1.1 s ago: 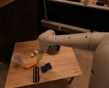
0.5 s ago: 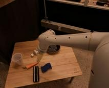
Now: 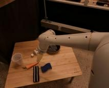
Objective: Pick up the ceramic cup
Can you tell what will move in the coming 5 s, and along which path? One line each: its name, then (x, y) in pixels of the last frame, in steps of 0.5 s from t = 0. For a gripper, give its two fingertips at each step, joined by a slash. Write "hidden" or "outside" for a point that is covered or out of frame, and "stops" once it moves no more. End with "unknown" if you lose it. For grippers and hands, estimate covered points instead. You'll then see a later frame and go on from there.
translucent plastic cup: (17, 59) (17, 59) (17, 59) (17, 59) (17, 59) (17, 59) (17, 59) (17, 59) (17, 59) (18, 59) (22, 58)
robot's right gripper: (37, 60)/(40, 49) (37, 60)/(40, 49) (36, 58)/(39, 47) (29, 54)/(33, 44) (23, 53)/(27, 43) (19, 53)/(23, 44) (16, 55)/(20, 46) (16, 58)/(20, 48) (17, 59)/(20, 50) (19, 57)/(20, 53) (21, 56)/(22, 53)

